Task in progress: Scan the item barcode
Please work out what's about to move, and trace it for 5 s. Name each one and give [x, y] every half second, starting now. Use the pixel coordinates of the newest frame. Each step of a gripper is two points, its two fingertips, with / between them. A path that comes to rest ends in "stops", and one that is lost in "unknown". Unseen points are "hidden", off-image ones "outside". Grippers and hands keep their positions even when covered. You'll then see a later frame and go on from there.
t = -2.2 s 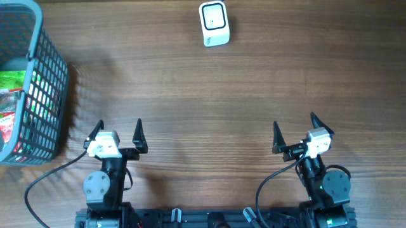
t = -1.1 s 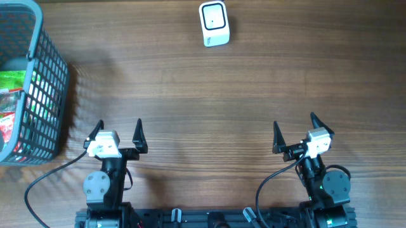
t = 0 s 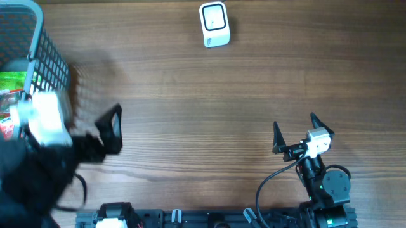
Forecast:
green and white noodle cup: hidden hidden hidden hidden hidden hidden [96, 54] [175, 84] [237, 111] [252, 123] [251, 121]
robot's left gripper: [72, 106]/[118, 105] outside/[40, 48] outside/[12, 71] [17, 94]/[47, 86] [35, 106]/[59, 101] [2, 78]/[24, 73] outside/[5, 28] [180, 85]/[196, 86] [242, 120]/[261, 125] [236, 108]/[265, 114] [228, 116]/[251, 122]

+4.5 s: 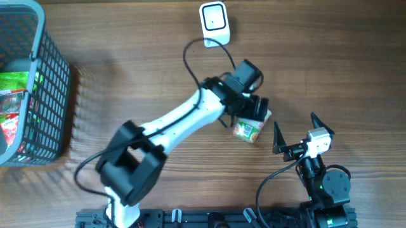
green and white noodle cup: [252, 123] [251, 121] [251, 120] [255, 122] [260, 124] [249, 120] [250, 117] [250, 114] stops
robot's left gripper: [236, 108]/[265, 114] [228, 116]/[251, 122] [212, 103]/[241, 109] [234, 119]/[259, 132] [249, 127]/[273, 131] [236, 127]/[257, 129] [259, 126]/[280, 129] [234, 122]/[262, 125] [218, 107]/[236, 108] [220, 116]/[236, 116] [99, 42]/[133, 23]

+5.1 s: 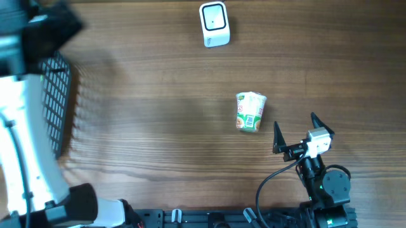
small red and white pack: hidden hidden hidden hidden [6, 67] hidden hidden hidden [204, 113] stops
red stick sachet: hidden hidden hidden hidden [13, 71] [119, 91] [191, 108] [191, 114] [192, 121] stops
light blue packet: hidden hidden hidden hidden [14, 63] [121, 85] [198, 104] [208, 110] [218, 116] stops
robot's left gripper: [40, 45]/[73, 19] outside/[14, 110] [8, 142]/[35, 122] [19, 141]/[33, 131] outside [126, 66]/[140, 61] [212, 119]/[226, 119] [195, 87]/[226, 85] outside outside/[23, 86] [22, 102]/[32, 97]

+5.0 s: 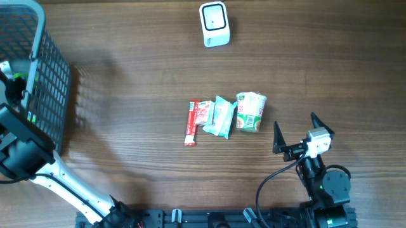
green snack bag: [14, 98] [71, 102] [128, 107] [161, 112] [174, 115] [175, 118] [173, 117] stops
robot's left gripper: [22, 102]/[32, 97] outside [121, 88]/[121, 88] [171, 115]/[172, 114] [168, 115]/[192, 113] [162, 112]/[190, 111] [149, 103]/[180, 97] [85, 97]/[112, 77] stops
robot's right gripper: [275, 122]/[310, 114] [275, 122]/[310, 114] [275, 122]/[310, 114] [275, 122]/[310, 114] [275, 122]/[310, 114] [275, 122]/[310, 114] [275, 122]/[310, 114] [275, 122]/[310, 114] [275, 122]/[310, 114] [274, 123]/[308, 115] [311, 110]/[359, 97]

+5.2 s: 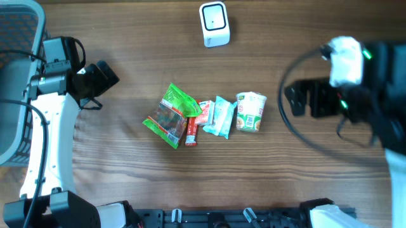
green and white noodle cup: [251, 112] [251, 112] [251, 112] [249, 112] [246, 112] [252, 112] [263, 111] [265, 114] [268, 113] [262, 107] [261, 106]
robot's right gripper: [286, 90]/[326, 84] [273, 74]/[304, 74] [254, 97]/[279, 99] [242, 106]/[262, 106] [239, 109]/[253, 109] [246, 106]/[257, 106] [261, 108]/[274, 114] [258, 110]/[276, 119] [257, 110]/[273, 116] [257, 100]/[279, 108] [260, 95]/[278, 103]

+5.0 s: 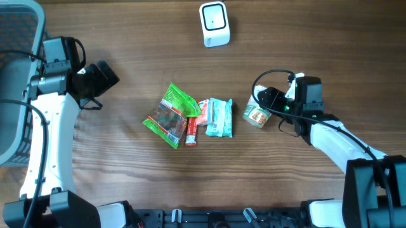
green and white noodle cup: [261, 106] [256, 116] [235, 132] [237, 129] [250, 116] [233, 53] [225, 13] [249, 30] [299, 82] [301, 105] [301, 109]
robot's right gripper: [260, 95]/[278, 103] [259, 102]/[261, 100] [234, 120]/[239, 118] [236, 117]/[246, 118] [247, 103]/[265, 105] [246, 17]/[273, 11] [211, 3]/outside [222, 2]/outside [292, 63]/[321, 58] [290, 98]/[319, 97] [274, 93]/[292, 94]

